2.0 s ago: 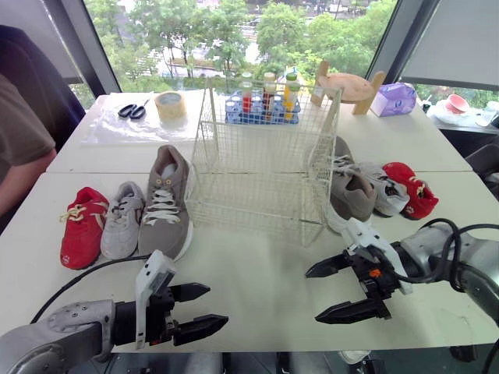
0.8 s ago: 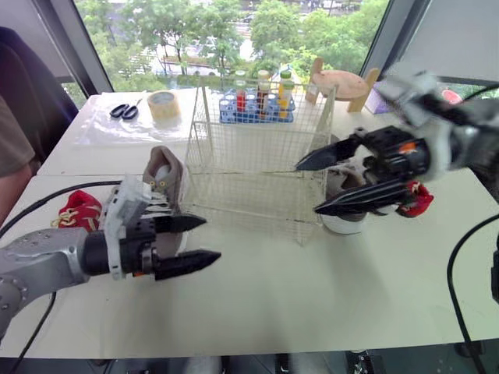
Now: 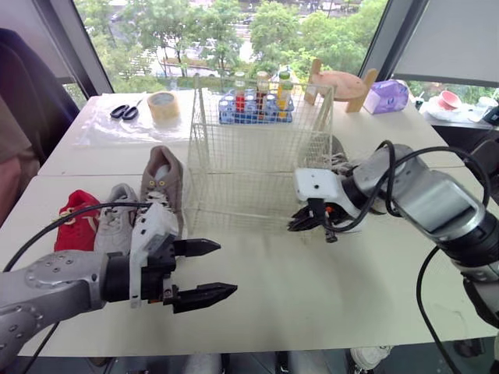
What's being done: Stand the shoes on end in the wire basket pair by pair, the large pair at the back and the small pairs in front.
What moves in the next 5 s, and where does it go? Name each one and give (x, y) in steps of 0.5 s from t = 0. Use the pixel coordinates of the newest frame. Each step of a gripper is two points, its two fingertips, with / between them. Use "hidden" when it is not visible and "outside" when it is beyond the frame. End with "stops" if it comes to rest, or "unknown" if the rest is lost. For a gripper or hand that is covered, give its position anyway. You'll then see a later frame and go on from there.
white wire basket: (259, 159) (253, 156) (247, 152) (243, 150) (249, 149) (250, 148) (248, 147) (247, 146) (242, 146) stops
large grey sneaker: (338, 184) (336, 183) (334, 183) (334, 183) (339, 184) (338, 183) (371, 133) (429, 49) (324, 39) (286, 62) (269, 73)
small white sneaker: (377, 188) (374, 186) (372, 185) (372, 184) (377, 186) (377, 187) (376, 185) (376, 182) (371, 179) stops
left gripper: (221, 247)/(238, 288) (224, 244)/(241, 283) (226, 241)/(243, 279) (229, 238)/(247, 273) (236, 230)/(253, 260) (246, 232)/(262, 261) (244, 211)/(258, 234) (233, 170)/(244, 184) (150, 59)/(153, 47) (150, 53)/(150, 36) (154, 55)/(155, 37)
right gripper: (290, 221)/(288, 229) (286, 209)/(285, 218) (282, 197)/(283, 207) (288, 181)/(287, 193) (335, 154)/(314, 166) (357, 165)/(330, 174) (389, 125)/(367, 131) (437, 36)/(422, 40) (374, 8)/(366, 19) (336, 29)/(330, 45) (319, 38)/(314, 57)

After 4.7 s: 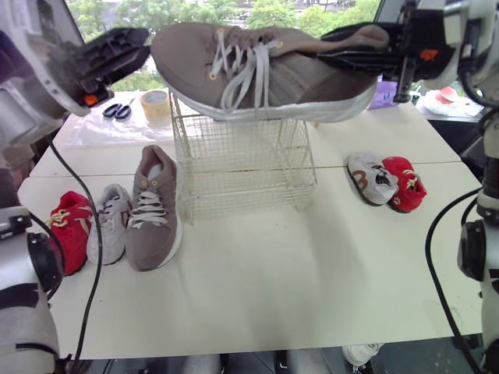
large grey sneaker: (271, 72) (267, 73) (264, 75) (245, 65) (204, 38) (221, 37) (256, 46) (281, 22) (280, 29) (274, 58) (278, 79)
small white sneaker: (109, 226) (109, 226) (109, 226) (111, 225) (114, 222) (117, 220) (117, 220) (112, 223) (109, 225) stops
left gripper: (150, 50)/(149, 31) (157, 58)/(159, 41) (164, 67)/(169, 51) (153, 71)/(160, 54) (116, 69)/(120, 47) (134, 78)/(139, 57) (166, 86)/(173, 68) (187, 126)/(200, 121) (194, 165)/(211, 171) (194, 175)/(212, 182) (197, 175)/(215, 182)
right gripper: (321, 37)/(316, 55) (318, 39)/(312, 57) (314, 40)/(309, 60) (325, 46)/(321, 59) (358, 59)/(355, 54) (316, 59)/(313, 39) (284, 51)/(282, 27) (321, 19)/(316, 10) (303, 26)/(296, 29) (285, 49)/(274, 64) (300, 60)/(281, 90)

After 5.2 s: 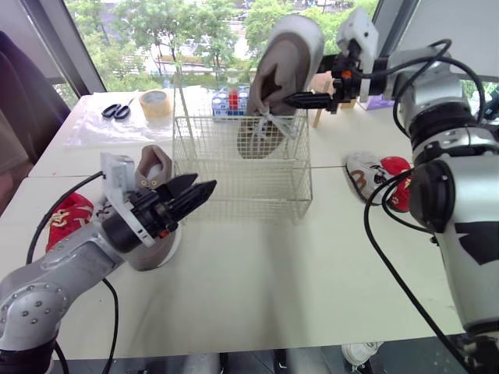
white wire basket: (242, 150) (242, 150) (238, 151) (245, 150) (249, 149) (250, 149) (253, 148) (251, 149) (251, 152) stops
large grey sneaker: (279, 87) (276, 97) (272, 98) (279, 98) (284, 98) (286, 98) (290, 97) (287, 97) (287, 101) (292, 104) (288, 105)
large grey sneaker: (153, 210) (153, 210) (150, 210) (156, 207) (156, 206) (151, 161) (152, 46) (206, 31) (211, 73) (219, 97) (219, 98)
small white sneaker: (370, 178) (370, 178) (367, 178) (373, 180) (377, 181) stops
small red sneaker: (400, 184) (400, 184) (396, 182) (402, 185) (406, 187) stops
left gripper: (198, 175)/(217, 182) (200, 179)/(220, 186) (117, 123)/(126, 125) (137, 137)/(144, 140) (153, 156)/(158, 157) (158, 173)/(164, 168) outside outside (187, 78)/(200, 69) (190, 97)/(211, 84) (193, 168)/(218, 176)
right gripper: (306, 64)/(284, 100) (327, 63)/(313, 100) (356, 85)/(356, 128) (299, 140)/(299, 187) (262, 171)/(261, 219) (262, 157)/(257, 203) (271, 133)/(264, 178) (278, 125)/(267, 166) (282, 121)/(270, 162) (289, 118)/(276, 155) (411, 149)/(381, 149)

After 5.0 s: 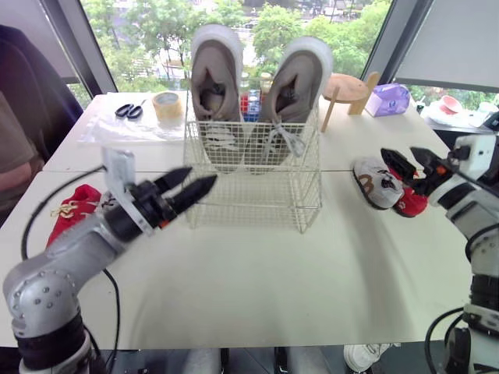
small white sneaker: (378, 183) (377, 183) (373, 182) (370, 180) (417, 0) (277, 33) (244, 19) (212, 5) (232, 19) (256, 34) (267, 34)
left gripper: (193, 168)/(218, 176) (236, 206)/(260, 224) (229, 199)/(254, 212) (222, 191)/(247, 201) (162, 59)/(156, 30) (195, 43)/(187, 2) (172, 27)/(161, 1) (149, 10)/(135, 0) (173, 34)/(165, 22) (200, 57)/(199, 38) (217, 105)/(221, 96)
right gripper: (411, 149)/(381, 149) (399, 182)/(371, 189) (393, 181)/(373, 185) (388, 179)/(376, 181) (433, 0)/(421, 0) (324, 14)/(314, 36) (334, 21)/(334, 22) (344, 28)/(353, 7) (324, 24)/(334, 1) (310, 17)/(316, 0) (327, 11)/(330, 0)

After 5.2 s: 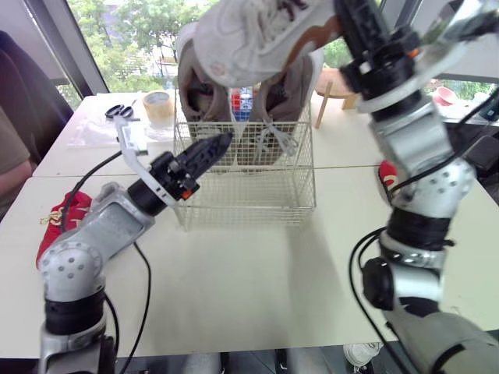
small white sneaker: (273, 33) (306, 95) (285, 146) (283, 157) (283, 157) (284, 157) (287, 157) (290, 158) stops
small white sneaker: (104, 222) (103, 224) (103, 224) (102, 224) (102, 224) (102, 223) (110, 192) (138, 133) (185, 97) (209, 131) (213, 150)
left gripper: (226, 136)/(233, 133) (184, 182)/(206, 184) (180, 178)/(204, 181) (148, 179)/(164, 179) (115, 187)/(124, 181) (122, 197)/(136, 194) (114, 169)/(129, 164) (126, 109)/(142, 99) (167, 70)/(185, 54) (199, 115)/(223, 104) (204, 142)/(233, 142)
right gripper: (337, 8)/(339, 0) (331, 62)/(325, 76) (300, 96)/(295, 128) (295, 109)/(302, 151) (279, 149)/(299, 199) (267, 156)/(281, 205) (263, 150)/(272, 197) (269, 146)/(274, 187) (274, 136)/(277, 171) (280, 133)/(279, 165) (282, 136)/(281, 168)

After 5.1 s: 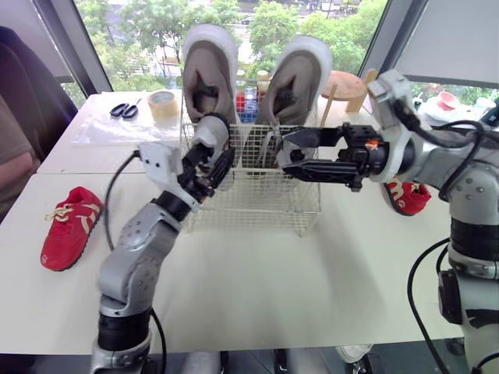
large grey sneaker: (287, 105) (289, 106) (286, 107) (282, 108) (280, 108) stops
large grey sneaker: (213, 99) (216, 99) (214, 100) (210, 102) (208, 103) (203, 103) stops
small white sneaker: (213, 152) (214, 152) (211, 153) (208, 153) stops
small red sneaker: (406, 188) (407, 188) (405, 188) (402, 186) (400, 184) (398, 178) hidden (253, 22) (238, 20) (219, 18) (204, 16)
left gripper: (203, 145)/(234, 148) (184, 212)/(205, 222) (251, 248)/(273, 272) (253, 240)/(276, 261) (239, 237)/(263, 256) (202, 193)/(219, 200) (133, 44)/(120, 13) (149, 20)/(134, 2) (153, 22)/(143, 2) (155, 29)/(151, 5) (156, 35)/(157, 7)
right gripper: (282, 137)/(281, 168) (382, 111)/(370, 111) (438, 175)/(402, 172) (430, 189)/(402, 187) (410, 187)/(387, 190) (402, 183)/(387, 187) outside (300, 16)/(273, 64) (296, 12)/(284, 44) (290, 9)/(297, 20) (286, 5)/(308, 0)

